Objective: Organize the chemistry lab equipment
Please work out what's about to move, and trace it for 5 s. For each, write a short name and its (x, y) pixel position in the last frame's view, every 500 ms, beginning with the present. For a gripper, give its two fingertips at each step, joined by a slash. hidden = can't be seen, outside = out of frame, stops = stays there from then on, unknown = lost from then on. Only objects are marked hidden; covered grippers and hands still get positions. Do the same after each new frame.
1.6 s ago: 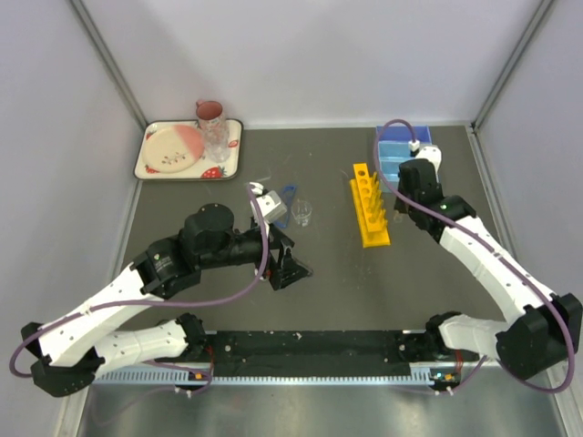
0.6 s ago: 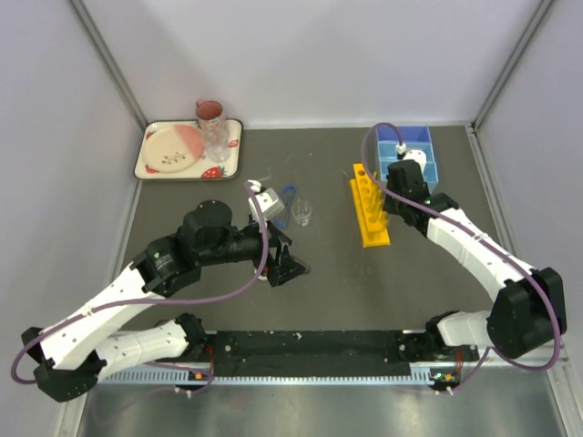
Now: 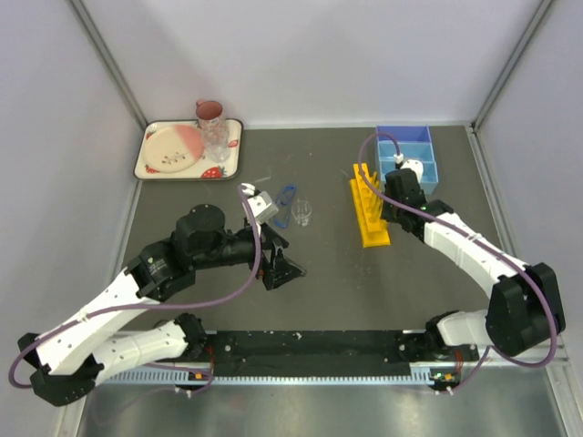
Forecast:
yellow test tube rack: (370, 206) (370, 206) (370, 206) (370, 206) (370, 206) (373, 214) (378, 227) (381, 236) stops
glass test tube: (386, 218) (386, 218) (386, 218) (386, 218) (386, 219) (390, 227) (395, 241) (399, 251) (400, 253) hidden hidden
robot's left gripper: (288, 244)/(305, 270) (288, 245)/(305, 271) (289, 240)/(309, 263) (285, 240)/(307, 261) (281, 244)/(302, 265) (280, 245)/(302, 265) (279, 246)/(301, 266) (275, 246)/(296, 267) (272, 248)/(293, 268) stops
robot's right gripper: (388, 210)/(395, 211) (394, 200)/(405, 201) (371, 182)/(406, 180) (319, 145)/(351, 140) (317, 156)/(346, 151) (324, 162)/(352, 159) (335, 189)/(362, 185) (352, 200)/(382, 196) (346, 183)/(377, 177) (330, 218)/(361, 207) (330, 261)/(360, 249)

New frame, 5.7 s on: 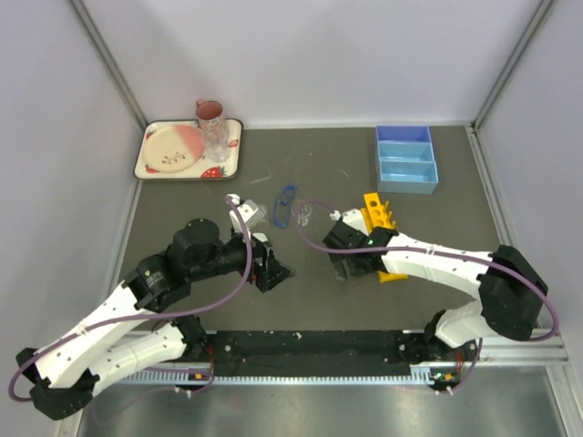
yellow test tube rack: (384, 238) (395, 238) (404, 236) (412, 232) (417, 228) stops
blue compartment bin: (406, 160) (406, 160) (406, 160) (406, 160) (406, 160) (406, 160) (406, 160) (406, 160) (406, 160) (400, 157) (391, 152)
robot's left gripper: (273, 251)/(293, 271) (273, 253)/(293, 272) (273, 254)/(293, 274) (272, 254)/(293, 274) (271, 255)/(291, 276) (272, 258)/(291, 279) (266, 260)/(285, 281) stops
robot's right gripper: (347, 271)/(378, 260) (358, 262)/(390, 256) (369, 259)/(400, 256) (377, 251)/(408, 253) (376, 244)/(406, 249) (331, 186)/(365, 188) (343, 170)/(372, 172) (358, 167)/(387, 168) (363, 174)/(387, 173) (373, 173)/(374, 173) (365, 172)/(365, 172)

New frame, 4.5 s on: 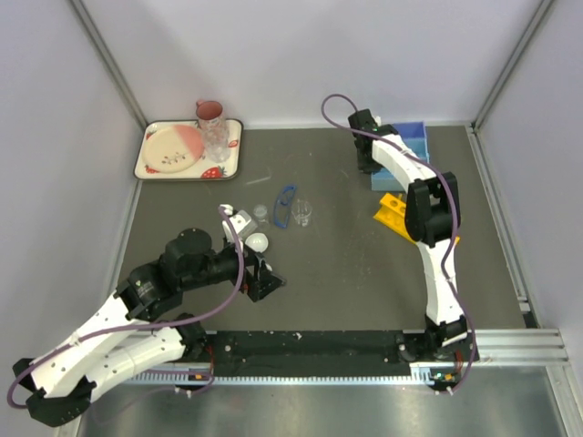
blue compartment bin: (400, 157) (390, 152) (338, 167) (321, 186) (316, 203) (318, 218) (322, 225) stops
clear glass beaker: (302, 213) (302, 213) (302, 213) (300, 216) (294, 228) (290, 239) (289, 242) (289, 242) hidden hidden hidden
blue safety glasses: (285, 206) (285, 206) (284, 207) (280, 212) (276, 218) (270, 222) (270, 223) (270, 223) hidden hidden hidden
robot's left gripper: (265, 259)/(285, 280) (262, 261)/(282, 281) (261, 261)/(282, 280) (257, 259)/(279, 279) (258, 260)/(280, 279) (255, 263)/(277, 281) (252, 264)/(275, 282) (251, 263)/(274, 280) (245, 259)/(268, 276) (237, 260)/(261, 278) (236, 260)/(259, 278)
robot's right gripper: (373, 173)/(373, 173) (363, 173)/(363, 173) (330, 196)/(330, 196) (321, 216)/(321, 216) (321, 234)/(321, 234) (316, 250)/(316, 250) (322, 260)/(329, 253) (300, 233)/(314, 223) (281, 260)/(291, 249) (279, 256)/(289, 246) (277, 253)/(286, 243)

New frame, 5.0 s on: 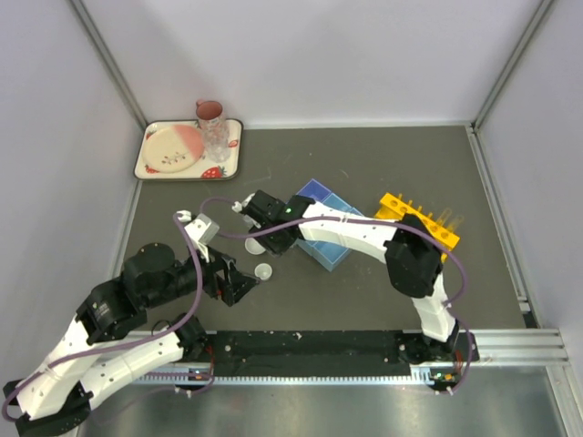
clear glass beaker: hidden (289, 242) hidden hidden hidden hidden hidden hidden hidden (353, 225) (353, 225)
robot's left gripper: (236, 260)/(259, 278) (236, 260)/(259, 278) (222, 254)/(246, 273) (215, 254)/(238, 275) (213, 255)/(236, 276) (216, 257)/(239, 278) (219, 257)/(242, 278) stops
robot's right gripper: (276, 252)/(285, 242) (280, 248)/(280, 248) (285, 242)/(285, 242) (322, 222)/(322, 222) (349, 222)/(350, 222) (351, 219)/(351, 219) (346, 225)/(347, 225) (349, 224)/(350, 224) (349, 227)/(357, 223) (312, 205)/(327, 195) (261, 215)/(279, 201)

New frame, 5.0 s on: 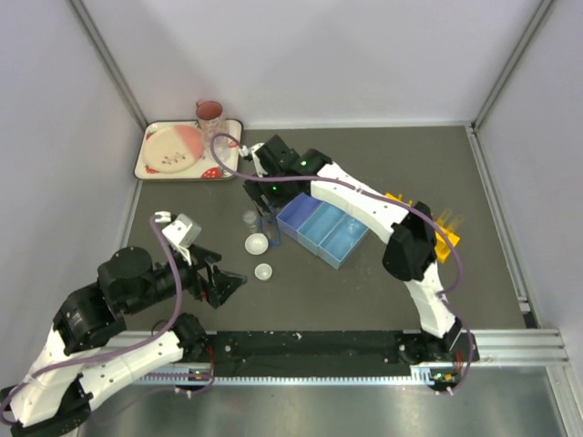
robot's right gripper: (262, 214)/(280, 200) (240, 220)/(258, 204) (241, 237)/(257, 219) (240, 237)/(254, 219) (244, 231)/(252, 220) (244, 230)/(252, 220) (244, 217)/(252, 206) (280, 202)/(291, 191) (336, 218)/(349, 210) (342, 236)/(354, 229) (334, 239)/(346, 232)

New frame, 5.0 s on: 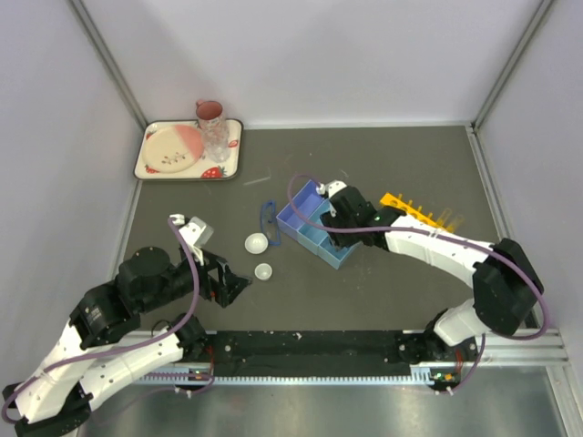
small white crucible: (263, 271) (263, 271) (263, 271) (263, 271) (263, 271) (263, 271) (263, 271) (266, 269) (282, 252) (331, 212) (324, 223)
robot's right gripper: (334, 240)/(346, 233) (333, 247)/(345, 241) (331, 237)/(348, 228) (284, 238)/(300, 225) (267, 280)/(280, 268) (259, 272)/(272, 262) (265, 266)/(274, 259) (270, 268)/(271, 268) (283, 242)/(284, 241) (338, 212)/(339, 211) (328, 227)/(329, 226)

